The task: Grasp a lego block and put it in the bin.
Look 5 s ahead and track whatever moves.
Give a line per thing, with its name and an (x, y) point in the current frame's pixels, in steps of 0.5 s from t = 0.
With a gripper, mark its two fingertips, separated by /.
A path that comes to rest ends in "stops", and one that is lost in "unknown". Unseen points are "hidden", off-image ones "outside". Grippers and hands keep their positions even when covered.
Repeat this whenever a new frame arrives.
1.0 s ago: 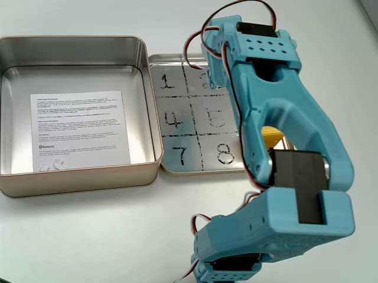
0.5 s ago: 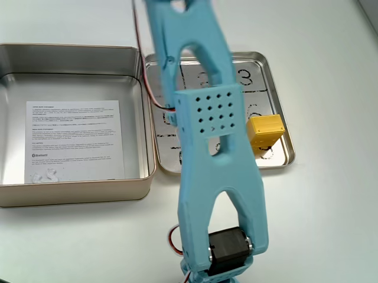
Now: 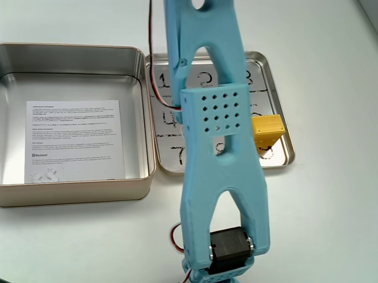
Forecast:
yellow lego block: (265, 132) hidden (265, 132) (265, 132) (265, 132) (265, 132) (265, 132) (263, 132) (261, 128) (263, 103) (197, 53)
blue robot gripper: outside outside (220, 28)/(222, 3) (234, 80)/(236, 46) (255, 124)/(257, 90) (260, 139)/(262, 108) (260, 143)/(262, 112) (262, 144)/(263, 118) (265, 140)/(265, 117) (268, 114)/(268, 91) (207, 65)/(202, 42)

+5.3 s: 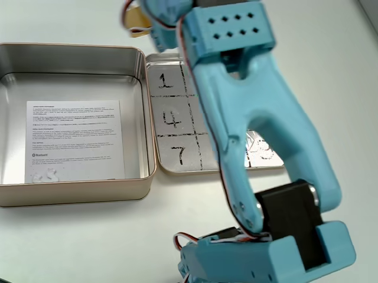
yellow lego block: (147, 19) (87, 79) (86, 118) (87, 127) stops
blue robot gripper: (161, 31)/(152, 8) (102, 88)/(86, 69) (100, 126)/(84, 108) (105, 133)/(82, 110) (124, 70)/(105, 54) (144, 17)/(133, 10) (154, 44)/(145, 36) (163, 71)/(157, 62) (174, 70)/(170, 61) (187, 52)/(183, 43) (194, 41)/(191, 32)

